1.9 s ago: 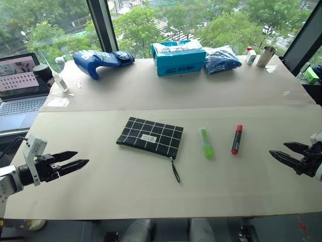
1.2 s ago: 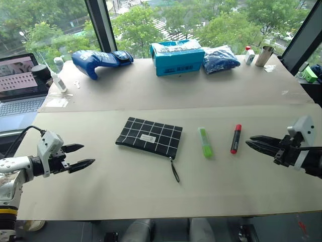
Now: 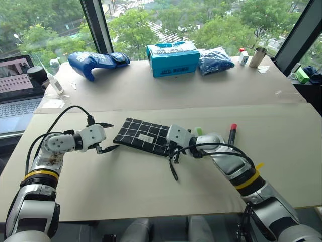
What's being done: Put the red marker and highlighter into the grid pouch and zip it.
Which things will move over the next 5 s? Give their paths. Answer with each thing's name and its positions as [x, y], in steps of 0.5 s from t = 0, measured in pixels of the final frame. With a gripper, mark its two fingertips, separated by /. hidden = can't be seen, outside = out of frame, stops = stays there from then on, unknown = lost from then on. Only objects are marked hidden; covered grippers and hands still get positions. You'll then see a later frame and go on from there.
black grid pouch: [148, 138] [150, 136] [151, 133] [151, 126] [153, 117] [150, 121] [151, 121] stops
red and black marker: [232, 138] [232, 138] [232, 138] hidden [230, 136] [230, 136] [230, 136] [228, 135] [227, 135] stops
left gripper: [120, 145]/[114, 126] [125, 137]/[122, 129] [128, 133]/[127, 131] [128, 135]/[127, 133] [133, 134]/[131, 132] [129, 139]/[128, 137] [134, 141]/[132, 139] [136, 142]/[134, 140] stops
right gripper: [164, 150]/[165, 146] [166, 149]/[167, 146] [170, 148]/[172, 144] [185, 143]/[194, 133] [180, 148]/[192, 135] [175, 138]/[188, 126] [167, 132]/[178, 124] [173, 126]/[177, 123] [168, 129]/[169, 127] [163, 129]/[165, 127] [156, 132]/[157, 130]

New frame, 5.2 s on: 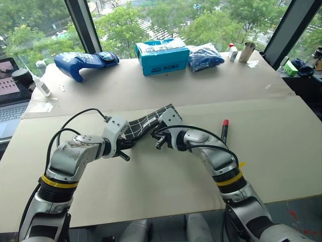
black grid pouch: [153, 123] [151, 120] [153, 121] [154, 122] [154, 121] [156, 119] [156, 119] [157, 119] [158, 120] [157, 118] [152, 114]
right gripper: [151, 134]/[152, 132] [154, 129]/[155, 127] [141, 140]/[143, 138] [142, 141]/[143, 139] [142, 141]/[144, 139] [152, 131]/[154, 129] [149, 134]/[150, 132] [145, 136]/[146, 134] [145, 137]/[146, 135] [146, 135]/[147, 133] [140, 136]/[142, 134]

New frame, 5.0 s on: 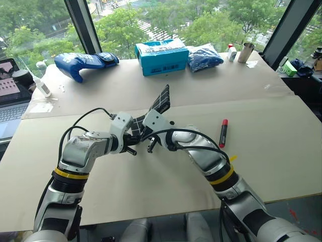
black grid pouch: [152, 114] [159, 117] [160, 117] [159, 114] [156, 111] [155, 113] [157, 115] [158, 118] [161, 119] stops
red and black marker: [224, 134] [224, 134] [224, 134] [224, 134] hidden [229, 135] [231, 135] [222, 128] [194, 120] [196, 121] [196, 117]
left gripper: [141, 140]/[140, 138] [142, 140]/[141, 138] [143, 139]/[142, 137] [144, 137]/[143, 135] [143, 133]/[142, 131] [141, 134]/[140, 132] [142, 136]/[140, 134] [141, 139]/[140, 137] [143, 141]/[141, 139] [145, 142]/[143, 140] [146, 143]/[145, 141]
right gripper: [140, 136]/[142, 134] [155, 128]/[156, 125] [144, 141]/[147, 134] [161, 138]/[169, 126] [210, 132]/[222, 120] [222, 134]/[234, 125] [221, 139]/[233, 133] [222, 133]/[226, 129] [200, 124]/[201, 117] [201, 124]/[202, 117] [201, 119]/[202, 113]

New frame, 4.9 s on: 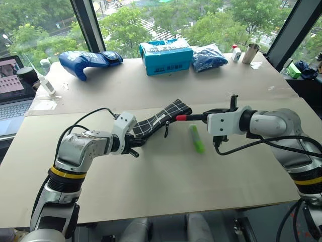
black grid pouch: [163, 119] [162, 119] [164, 121] [162, 120] [164, 120] [168, 123] [168, 124] [167, 124] [166, 124] [164, 123] [165, 120]
red and black marker: [197, 117] [195, 113] [179, 121] hidden hidden [175, 128] [175, 129] [174, 128] [173, 128] hidden [172, 123]
green highlighter: [197, 139] [197, 139] [197, 139] [197, 139] [197, 139] [198, 140] [198, 140] [195, 139] [215, 129] [204, 121] [194, 128]
right gripper: [202, 120]/[203, 113] [199, 115]/[200, 109] [181, 123]/[181, 117] [169, 125]/[171, 119] [168, 133]/[170, 122] [202, 113]/[212, 88] [192, 139]/[204, 130] [189, 141]/[196, 136] [212, 134]/[217, 129] [202, 127]/[207, 117] [193, 134]/[197, 124]

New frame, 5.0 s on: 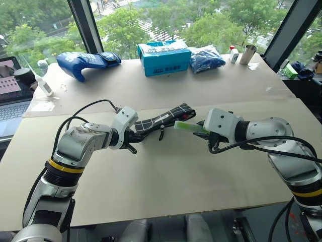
green highlighter: [194, 128] [193, 126] [189, 127] [184, 128] hidden [172, 124] [178, 124] [178, 123] hidden hidden hidden
left gripper: [145, 138]/[143, 136] [147, 140]/[145, 138] [147, 141]/[146, 139] [148, 142]/[146, 140] [148, 143]/[146, 141] [148, 143]/[146, 141] [151, 143]/[150, 141] [152, 141]/[150, 139] stops
right gripper: [193, 134]/[197, 124] [193, 131]/[196, 122] [187, 131]/[189, 123] [181, 132]/[183, 124] [170, 129]/[172, 121] [165, 132]/[170, 119] [189, 118]/[197, 93] [166, 151]/[177, 138] [162, 144]/[170, 135] [159, 136]/[162, 132] [170, 134]/[173, 131]

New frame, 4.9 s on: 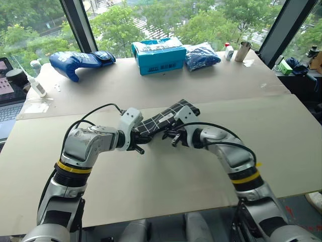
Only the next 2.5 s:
black grid pouch: [167, 119] [171, 124] [174, 129] [184, 131] [183, 137] [182, 139]
left gripper: [152, 139]/[150, 137] [151, 141]/[150, 139] [151, 143]/[150, 141] [159, 144]/[158, 142] [166, 142]/[159, 133] [128, 132]/[120, 128]
right gripper: [164, 133]/[166, 131] [195, 138]/[201, 132] [226, 144]/[236, 134] [235, 152]/[246, 141] [234, 151]/[245, 140] [236, 145]/[248, 135]

